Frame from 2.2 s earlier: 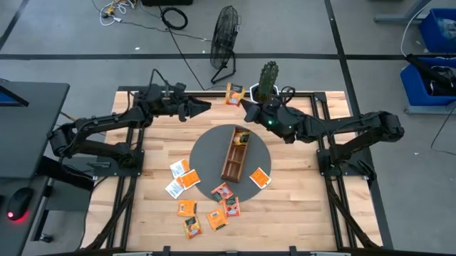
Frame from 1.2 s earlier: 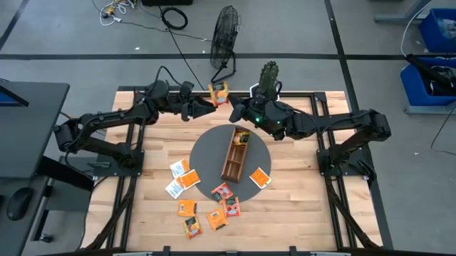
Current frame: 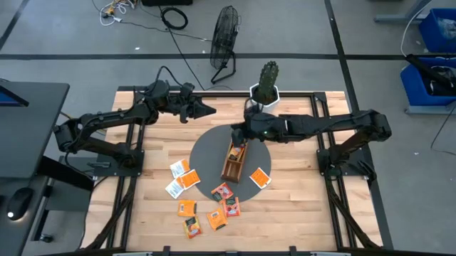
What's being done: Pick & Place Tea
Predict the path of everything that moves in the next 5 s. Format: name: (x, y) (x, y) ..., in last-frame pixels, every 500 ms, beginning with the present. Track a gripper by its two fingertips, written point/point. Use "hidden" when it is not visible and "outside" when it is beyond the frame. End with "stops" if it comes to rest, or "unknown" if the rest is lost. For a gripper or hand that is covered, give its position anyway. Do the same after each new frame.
yellow tea packet: (236, 151) (235, 152) (235, 152) (235, 152) (235, 152) (235, 152) (231, 142) (227, 121) (223, 90) (221, 81) (216, 82)
robot's left gripper: (216, 111)/(216, 111) (214, 108)/(214, 109) (208, 98)/(208, 99) (208, 99)/(208, 99) (208, 99)/(208, 99) (208, 99)/(208, 99) (208, 99)/(208, 99) (207, 91)/(207, 93) (206, 83)/(203, 88) (210, 87)/(208, 93) (210, 86)/(209, 91)
robot's right gripper: (231, 126)/(231, 126) (232, 145)/(235, 138) (236, 145)/(237, 137) (234, 149)/(235, 141) (236, 149)/(236, 144) (237, 148)/(237, 148) (236, 140)/(236, 140) (233, 120)/(233, 120) (234, 88)/(234, 88) (231, 82)/(231, 82) (228, 84)/(228, 84)

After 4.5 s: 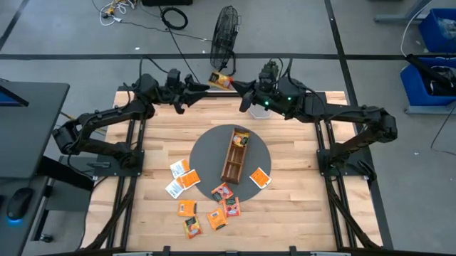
yellow tea packet: (221, 81) (216, 82) (214, 90) (212, 100) (211, 111) (211, 125) (211, 136) (212, 137) (212, 136) (214, 131) (220, 123)
robot's left gripper: (210, 87)/(208, 92) (210, 86)/(209, 91) (210, 88)/(210, 90) (209, 97)/(209, 97) (210, 120)/(210, 120) (208, 136)/(208, 136) (204, 135)/(204, 135) (205, 137)/(205, 137) (205, 137)/(205, 137) (207, 122)/(207, 125) (204, 102)/(205, 107)
robot's right gripper: (231, 83)/(231, 83) (227, 84)/(227, 84) (223, 86)/(223, 86) (229, 95)/(230, 94) (238, 100)/(240, 97) (227, 112)/(230, 108) (213, 125)/(215, 120) (210, 137)/(213, 131) (211, 136)/(211, 135) (217, 128)/(217, 128) (224, 120)/(224, 120)

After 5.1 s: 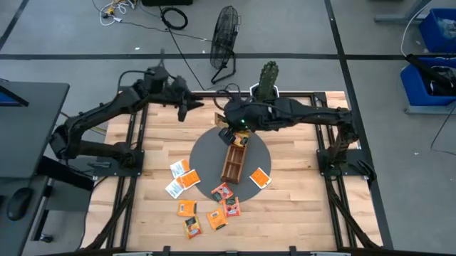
yellow tea packet: (221, 122) (228, 126) (244, 134) (243, 136) (241, 137) stops
robot's left gripper: (203, 99)/(203, 104) (191, 85)/(193, 90) (190, 84)/(192, 89) (190, 84)/(191, 89) (190, 84)/(191, 89) (190, 84)/(191, 89) (190, 84)/(191, 89) (190, 85)/(191, 90) (191, 92)/(192, 97) (195, 115)/(195, 115) (191, 150)/(191, 150)
robot's right gripper: (224, 119)/(224, 119) (235, 123)/(235, 123) (251, 134)/(251, 134) (249, 139)/(249, 139) (246, 136)/(246, 136) (243, 140)/(244, 140) (240, 141)/(244, 142) (240, 142)/(245, 142) (243, 141)/(248, 140) (253, 143)/(253, 142) (257, 153)/(257, 153)

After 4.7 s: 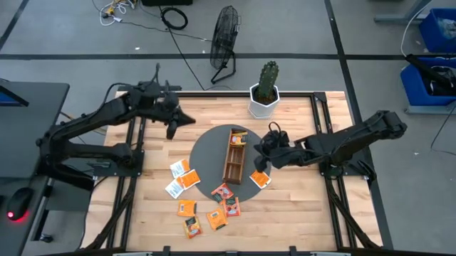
yellow tea packet: (192, 227) (192, 227) (192, 227) (192, 227) (192, 227) (192, 227) (192, 227) (195, 225) (201, 220) (206, 212) (222, 206)
robot's left gripper: (195, 123)/(195, 124) (189, 162)/(189, 162) (184, 196)/(184, 196) (183, 213)/(185, 216) (185, 233)/(192, 233) (184, 240)/(191, 239) (185, 238)/(192, 238) (191, 237)/(195, 236) (197, 228)/(197, 228) (202, 223)/(203, 223) (218, 218)/(218, 218)
robot's right gripper: (254, 147)/(254, 147) (260, 155)/(260, 155) (263, 158)/(263, 158) (264, 159)/(264, 159) (264, 159)/(265, 159) (263, 160)/(263, 160) (263, 161)/(263, 161) (263, 161)/(263, 161) (262, 161)/(262, 161) (256, 167)/(256, 167) (251, 173)/(250, 173)

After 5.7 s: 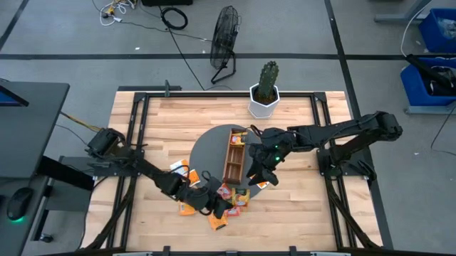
yellow tea packet: (241, 197) (247, 191) (248, 189) (253, 174) (258, 158) (263, 142) (261, 125) (251, 121) (241, 128) (236, 136) (235, 138)
robot's left gripper: (233, 207)/(233, 207) (238, 198)/(238, 198) (240, 197)/(240, 197) (240, 196)/(240, 196) (242, 189)/(243, 192) (246, 153)/(248, 156) (231, 120)/(233, 123) (194, 100)/(195, 102) (183, 104)/(184, 107) (175, 106)/(176, 109) (175, 106)/(176, 108)
robot's right gripper: (248, 185)/(246, 177) (249, 184)/(248, 177) (250, 186)/(249, 179) (250, 186)/(250, 185) (255, 172)/(255, 172) (268, 138)/(268, 138) (270, 120)/(270, 120) (254, 121)/(254, 121) (245, 127)/(245, 127) (242, 135)/(242, 135) (243, 136)/(243, 136)

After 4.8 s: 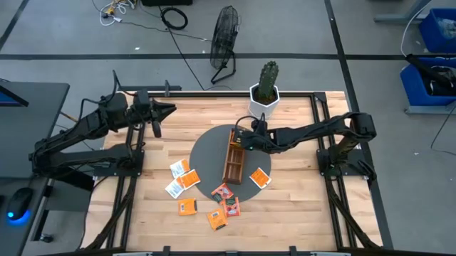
yellow tea packet: (235, 138) (235, 138) (232, 138) (226, 139) stops
robot's left gripper: (175, 106)/(176, 108) (175, 106)/(176, 108) (175, 106)/(176, 108) (175, 106)/(176, 108) (187, 119)/(188, 121) (194, 125)/(196, 129) stops
robot's right gripper: (242, 136)/(242, 136) (243, 137)/(243, 137) (242, 138)/(245, 138) (241, 135)/(247, 135) (242, 135)/(248, 134) (237, 129)/(238, 129) (234, 128)/(234, 128) (232, 138)/(232, 138) (233, 143)/(233, 143) (238, 144)/(238, 144) (231, 134)/(231, 134)

